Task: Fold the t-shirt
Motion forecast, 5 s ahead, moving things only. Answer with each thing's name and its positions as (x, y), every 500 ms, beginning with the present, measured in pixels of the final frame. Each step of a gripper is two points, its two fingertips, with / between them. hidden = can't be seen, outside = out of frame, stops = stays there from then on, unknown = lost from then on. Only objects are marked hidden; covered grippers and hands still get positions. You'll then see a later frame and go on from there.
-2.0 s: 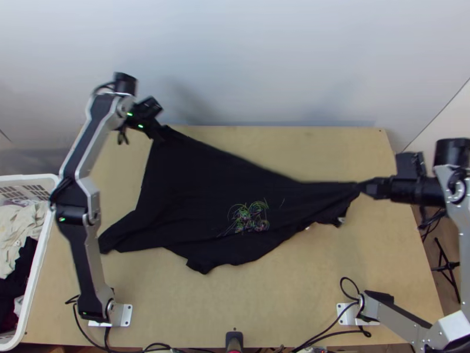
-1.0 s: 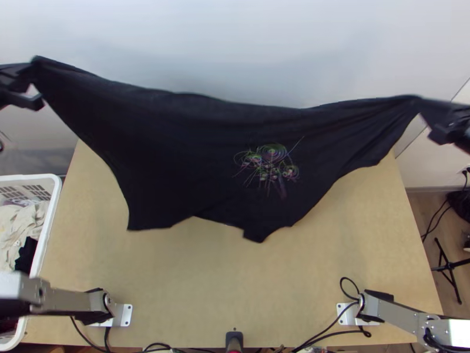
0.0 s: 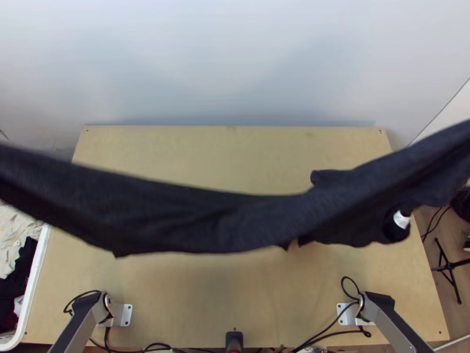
black t-shirt: (236, 204) (239, 207) (241, 210) (243, 211) (245, 211) (245, 212) (246, 216) (247, 222) (247, 224) stops
robot's left gripper: outside outside (117, 123)/(117, 123) (147, 144)/(147, 144) (154, 152)/(154, 152) (154, 144)/(154, 144) (151, 162)/(151, 162) (135, 171)/(135, 171) (145, 184)/(145, 184) (136, 185)/(136, 185) (139, 192)/(139, 192)
robot's right gripper: outside outside (359, 105)/(359, 105) (317, 133)/(317, 133) (314, 141)/(314, 141) (327, 133)/(327, 133) (337, 152)/(337, 152) (343, 159)/(343, 159) (343, 165)/(343, 165) (347, 167)/(347, 167) (345, 188)/(345, 188)

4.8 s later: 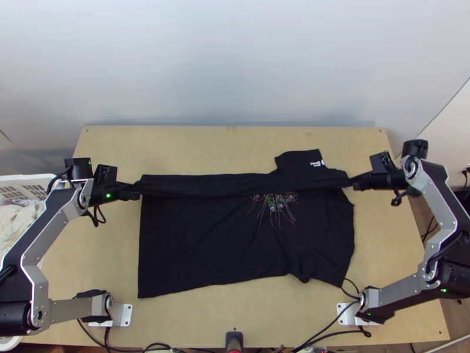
robot's left gripper: (137, 188)/(137, 188) (140, 199)/(140, 199) (145, 209)/(145, 209) (146, 209)/(146, 209) (148, 213)/(151, 214) (130, 200)/(149, 207) (146, 235)/(157, 252) (148, 254)/(155, 276) (144, 264)/(148, 290) (150, 261)/(153, 287) (152, 263)/(155, 284)
robot's right gripper: (345, 181)/(345, 181) (348, 195)/(348, 195) (347, 206)/(347, 206) (350, 203)/(350, 203) (342, 217)/(346, 215) (342, 218)/(361, 212) (350, 238)/(367, 229) (348, 251)/(363, 242) (344, 256)/(358, 246) (340, 255)/(354, 245) (337, 251)/(350, 241)

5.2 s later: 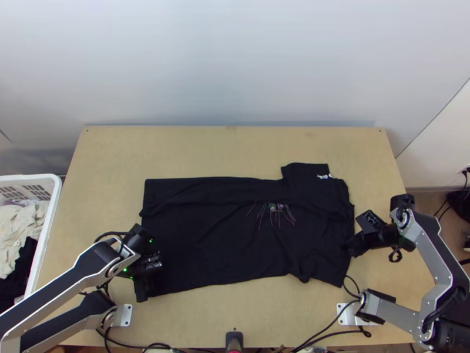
black t-shirt: (247, 230) (247, 230) (247, 230) (247, 229) (247, 229) (247, 229) (247, 229) (248, 226) (251, 218) (251, 210) (250, 207)
robot's left gripper: (153, 266)/(156, 283) (157, 266)/(158, 286) (156, 271)/(156, 280) (156, 266)/(157, 275) (155, 266)/(157, 275) (154, 269)/(155, 294) (158, 277)/(158, 278) (156, 265)/(156, 265) (148, 235)/(148, 235) (151, 225)/(151, 225) (150, 221)/(150, 221)
robot's right gripper: (338, 249)/(348, 241) (339, 247)/(348, 241) (340, 246)/(347, 241) (342, 242)/(342, 242) (347, 239)/(347, 239) (344, 238)/(344, 238) (344, 236)/(344, 236) (344, 233)/(344, 233) (347, 224)/(347, 224) (345, 201)/(345, 201) (341, 182)/(341, 182)

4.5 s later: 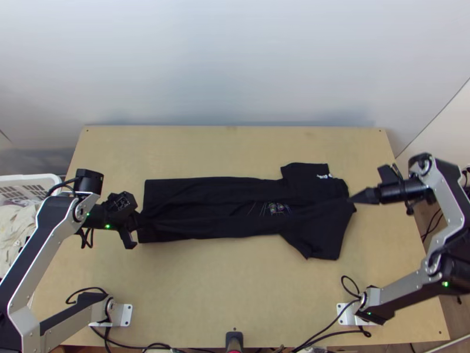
black t-shirt: (251, 210) (250, 207) (250, 204) (249, 203) (249, 203) (249, 203) (249, 203) (249, 203) (249, 203) (249, 203) (241, 204)
robot's left gripper: (151, 225)/(151, 225) (150, 221)/(150, 221) (151, 215)/(151, 215) (152, 206)/(153, 207) (140, 193)/(153, 208) (131, 204)/(147, 210) (137, 209)/(152, 209) (143, 211)/(156, 210) (151, 210)/(160, 209) (161, 209)/(162, 209) (148, 204)/(148, 204)
robot's right gripper: (345, 201)/(345, 201) (341, 182)/(341, 182) (337, 173)/(337, 173) (335, 179)/(336, 180) (339, 167)/(348, 173) (346, 166)/(356, 172) (349, 172)/(359, 177) (349, 176)/(359, 180) (349, 181)/(359, 184) (349, 183)/(360, 186) (349, 185)/(360, 188)

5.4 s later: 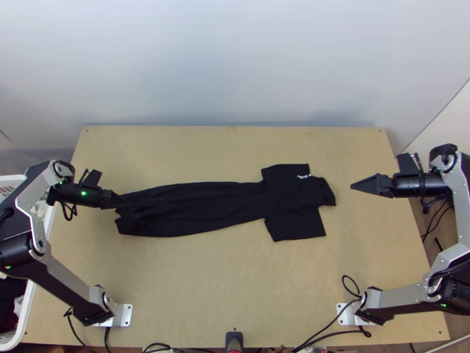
black t-shirt: (231, 206) (234, 206) (236, 205) (245, 203) (257, 200) (269, 198) (275, 198) (280, 199) stops
robot's left gripper: (133, 206)/(133, 206) (148, 204)/(148, 204) (150, 200)/(150, 200) (169, 186)/(169, 186) (205, 172)/(205, 172) (244, 166)/(244, 166) (284, 164)/(284, 164) (306, 171)/(306, 171) (316, 181)/(316, 181) (307, 171)/(315, 176) (289, 151)/(292, 152)
robot's right gripper: (347, 187)/(358, 189) (335, 192)/(344, 193) (313, 189)/(313, 189) (300, 194)/(300, 194) (297, 195)/(297, 195) (294, 193)/(294, 193) (298, 189)/(298, 189) (328, 183)/(328, 183) (331, 189)/(331, 189) (330, 192)/(330, 192) (324, 189)/(324, 189)

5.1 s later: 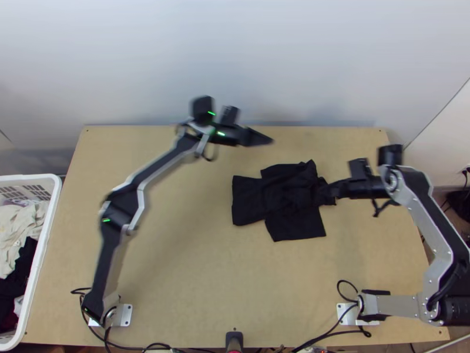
robot's left gripper: (275, 146)/(278, 146) (237, 173)/(238, 168) (222, 177)/(229, 176) (199, 182)/(213, 186) (193, 178)/(208, 183) (187, 180)/(201, 184) (186, 187)/(201, 194) (210, 181)/(224, 192) (243, 192)/(255, 204) (240, 199)/(253, 211) (239, 195)/(251, 209)
robot's right gripper: (315, 190)/(315, 190) (275, 194)/(275, 194) (267, 197)/(267, 197) (263, 197)/(263, 197) (300, 177)/(300, 177) (319, 181)/(319, 181) (285, 198)/(285, 198) (287, 200)/(287, 200) (293, 197)/(293, 197) (325, 190)/(325, 190) (347, 191)/(359, 188)

